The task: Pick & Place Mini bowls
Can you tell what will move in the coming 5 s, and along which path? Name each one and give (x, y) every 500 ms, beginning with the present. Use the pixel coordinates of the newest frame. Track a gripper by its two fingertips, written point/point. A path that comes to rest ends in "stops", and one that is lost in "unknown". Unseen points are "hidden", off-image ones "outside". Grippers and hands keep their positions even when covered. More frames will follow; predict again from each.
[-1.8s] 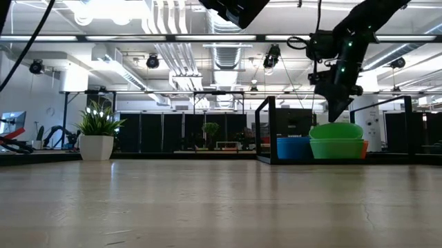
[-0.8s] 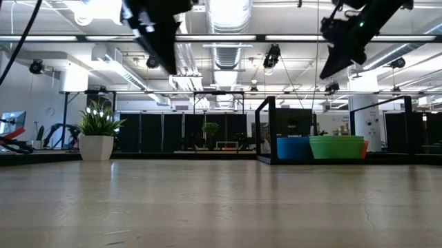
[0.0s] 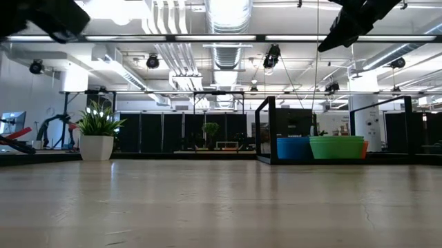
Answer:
orange mini bowl: hidden hidden hidden hidden hidden (95, 85) (211, 50) (231, 33) (236, 37) (241, 42) (242, 43)
left gripper: outside outside outside outside outside (102, 74)/(99, 71) (209, 56)/(207, 53) (225, 39)/(223, 36) (229, 41)/(227, 38) (232, 44)/(230, 41) (234, 44)/(232, 41)
right gripper: (320, 52)/(318, 49) (320, 52)/(318, 49) (320, 52)/(318, 49) (320, 52)/(318, 49) (318, 50)/(316, 48) (309, 41)/(308, 38) (298, 32)/(297, 29) (289, 25)/(287, 23) (286, 22)/(285, 19) (284, 19)/(283, 15) (277, 21)/(275, 16)

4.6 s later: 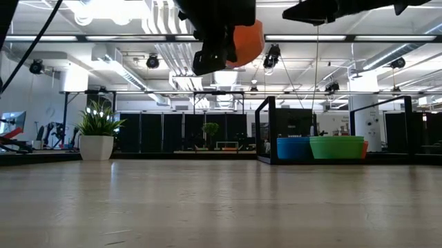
orange mini bowl: (242, 43) (242, 44) (242, 44) (240, 43) (240, 41) (241, 41) (249, 44) (275, 58) (306, 74) (327, 95) (333, 116)
left gripper: (233, 44)/(231, 41) (234, 44)/(232, 41) (236, 44)/(233, 41) (234, 42)/(231, 39) (231, 41)/(228, 38) (231, 43)/(225, 37) (231, 45)/(223, 37) (236, 51)/(226, 44) (242, 58)/(231, 54) (246, 62)/(234, 58) (245, 61)/(233, 57)
right gripper: (284, 18)/(282, 14) (275, 22)/(273, 16) (267, 25)/(263, 19) (260, 28)/(254, 23) (255, 33)/(253, 30) (256, 38)/(255, 35) (261, 44)/(261, 41) (284, 56)/(283, 53) (311, 68)/(310, 65) (331, 85)/(330, 83) (339, 106)/(338, 103)

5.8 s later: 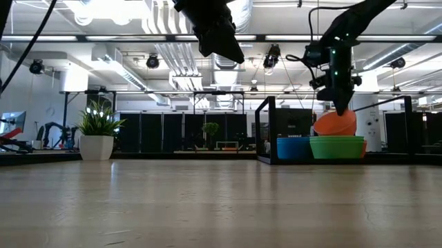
orange mini bowl: (335, 124) (336, 124) (340, 130) (344, 144) (345, 147) stops
left gripper: (243, 63)/(231, 59) (242, 64)/(231, 60) (242, 64)/(230, 61) (241, 64)/(230, 60) (234, 51)/(223, 47) (206, 25)/(199, 23) (167, 8)/(163, 7) outside outside outside outside
right gripper: (340, 116)/(340, 113) (341, 116)/(341, 113) (340, 116)/(342, 113) (341, 114)/(343, 111) (333, 96)/(333, 94) (324, 55)/(322, 53) (334, 12)/(331, 10) outside outside outside outside

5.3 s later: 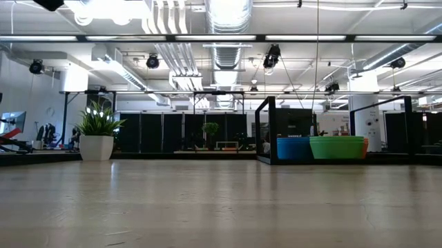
left gripper: outside outside outside (99, 15)/(96, 13) (105, 31)/(103, 29) (111, 53)/(109, 50) (112, 56)/(110, 53) stops
right gripper: outside outside outside (387, 14)/(385, 11) (379, 37)/(377, 34) (373, 56)/(371, 53) stops

